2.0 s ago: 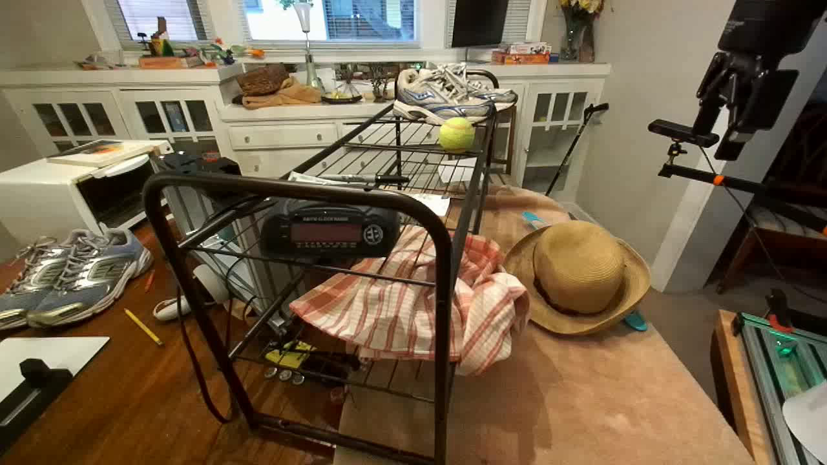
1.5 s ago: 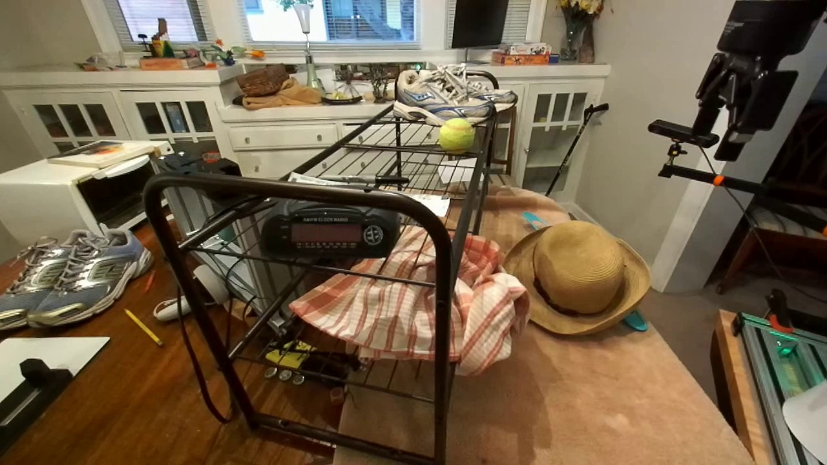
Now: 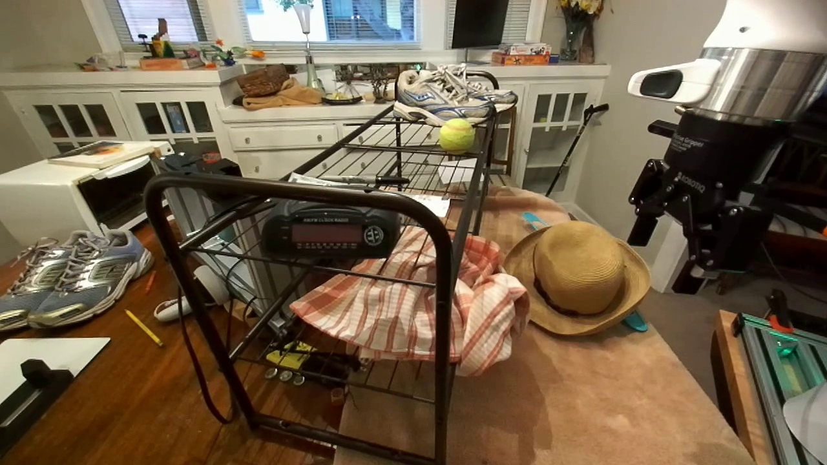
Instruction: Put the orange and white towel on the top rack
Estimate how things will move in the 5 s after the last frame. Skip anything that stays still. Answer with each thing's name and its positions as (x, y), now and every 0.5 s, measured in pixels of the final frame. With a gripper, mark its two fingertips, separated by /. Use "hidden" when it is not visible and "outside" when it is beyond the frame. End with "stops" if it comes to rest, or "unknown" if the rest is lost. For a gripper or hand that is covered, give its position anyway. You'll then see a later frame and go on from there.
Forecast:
orange and white towel: (426, 300) (426, 300) (426, 300) (426, 300) (426, 300) (426, 300) (426, 300) (426, 300) (429, 298) (443, 289) (479, 260)
gripper: (635, 245)/(678, 289) (635, 245)/(678, 289) (586, 237)/(618, 282) (541, 246)/(557, 291) (526, 268)/(538, 311) (522, 295)/(528, 318) (510, 273)/(523, 317) (507, 282)/(514, 307) (508, 292)/(508, 294) (520, 229)/(520, 231) (566, 147)/(566, 148)

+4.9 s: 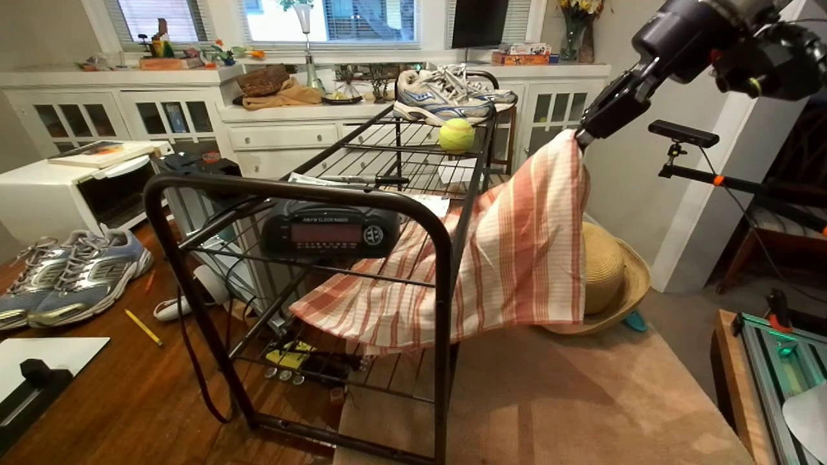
orange and white towel: (473, 266) (498, 226) (479, 192) (458, 158) (439, 137) (430, 135) (418, 131) (402, 133) (401, 144) (408, 159) (415, 174)
gripper: (562, 156)/(562, 157) (566, 89)/(567, 89) (459, 27)/(458, 28) outside outside outside outside outside/(288, 1) (267, 17)/(265, 19) (260, 46)/(259, 47) (261, 28)/(248, 43)

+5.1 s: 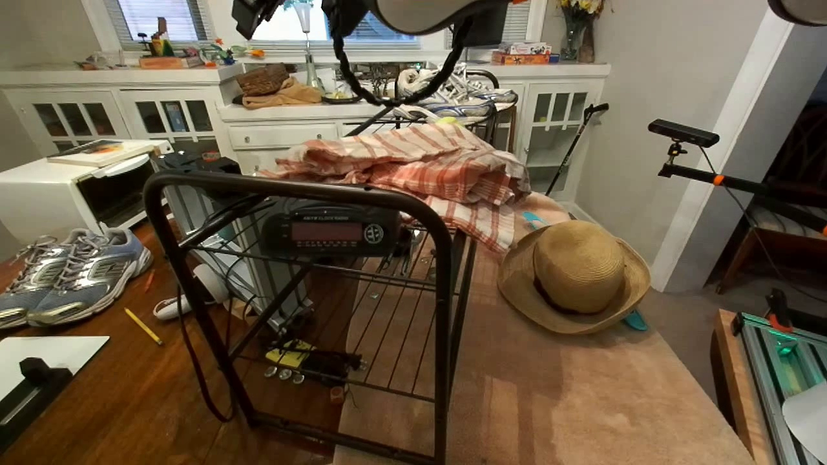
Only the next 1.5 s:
gripper: (261, 16)/(244, 33) outside outside outside

